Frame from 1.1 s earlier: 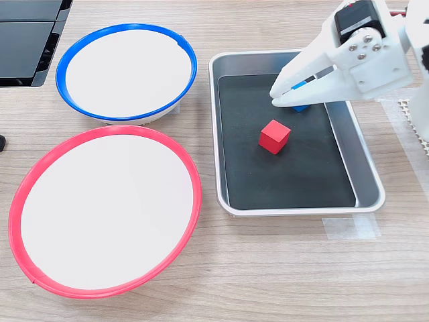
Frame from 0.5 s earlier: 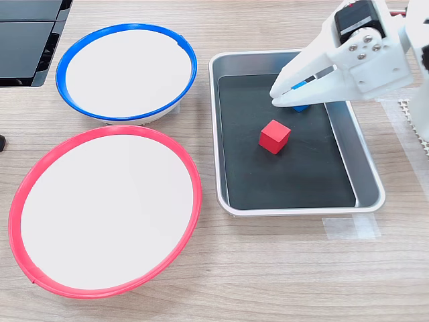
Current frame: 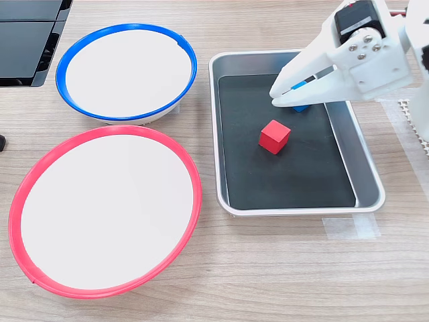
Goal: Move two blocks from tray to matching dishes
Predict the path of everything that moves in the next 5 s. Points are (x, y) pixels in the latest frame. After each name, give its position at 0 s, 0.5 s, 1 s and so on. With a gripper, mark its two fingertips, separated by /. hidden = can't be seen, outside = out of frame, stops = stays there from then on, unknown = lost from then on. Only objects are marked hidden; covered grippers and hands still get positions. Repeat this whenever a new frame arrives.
red cube: (275, 137) (275, 137) (273, 135) (192, 176) (118, 204) (88, 201) stops
blue cube: (301, 95) hidden hidden (301, 95) (301, 95) (301, 95) (301, 95) (296, 95) (226, 76) (137, 65) (123, 85)
white gripper: (271, 95)/(273, 103) (266, 123)/(281, 114) (261, 144)/(286, 124) (179, 184)/(202, 168) (183, 156)/(202, 148) (266, 84)/(277, 80) (279, 93)/(302, 75) (282, 101)/(305, 84) (212, 73)/(238, 71) (140, 39)/(163, 51) (181, 55)/(191, 65)

